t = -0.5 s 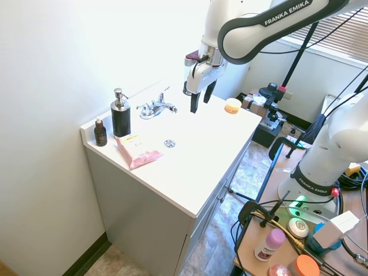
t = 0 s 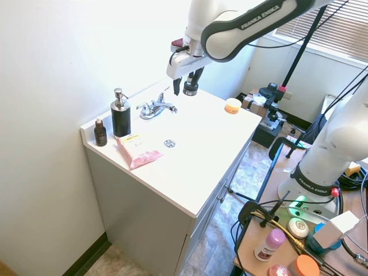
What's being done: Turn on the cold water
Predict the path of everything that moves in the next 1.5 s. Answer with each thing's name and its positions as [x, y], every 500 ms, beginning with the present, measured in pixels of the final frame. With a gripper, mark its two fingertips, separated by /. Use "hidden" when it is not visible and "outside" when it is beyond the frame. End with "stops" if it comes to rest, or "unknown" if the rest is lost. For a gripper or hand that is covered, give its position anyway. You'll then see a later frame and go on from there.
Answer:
robot gripper with black fingers: [177, 95]/[193, 86] [159, 86]/[176, 79] [165, 90]/[181, 83] [173, 97]/[189, 89]

